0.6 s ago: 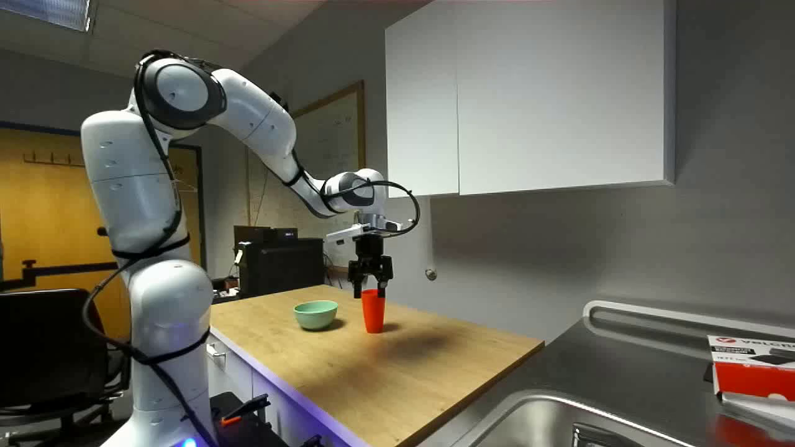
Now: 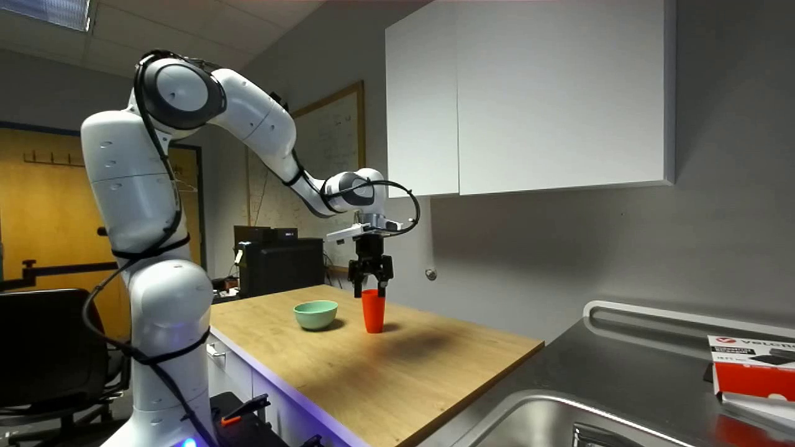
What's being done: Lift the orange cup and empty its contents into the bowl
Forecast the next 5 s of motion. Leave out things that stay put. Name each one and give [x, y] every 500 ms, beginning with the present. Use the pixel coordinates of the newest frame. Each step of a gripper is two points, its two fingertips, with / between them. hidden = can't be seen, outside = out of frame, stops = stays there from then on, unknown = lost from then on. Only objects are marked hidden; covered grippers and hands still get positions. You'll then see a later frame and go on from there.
orange cup: [374, 310] [374, 310] [374, 310] [374, 310] [374, 310] [374, 311] [377, 312] [376, 310] [365, 306] [355, 302] [348, 299]
gripper: [383, 296]/[360, 297] [383, 298]/[360, 299] [391, 295]/[368, 297] [396, 291]/[373, 293] [398, 290]/[375, 292] [399, 301]/[380, 302] [393, 307]/[387, 307] [387, 301]/[386, 301] [373, 295]/[372, 295] [355, 287]/[354, 288] [344, 280]/[343, 281]

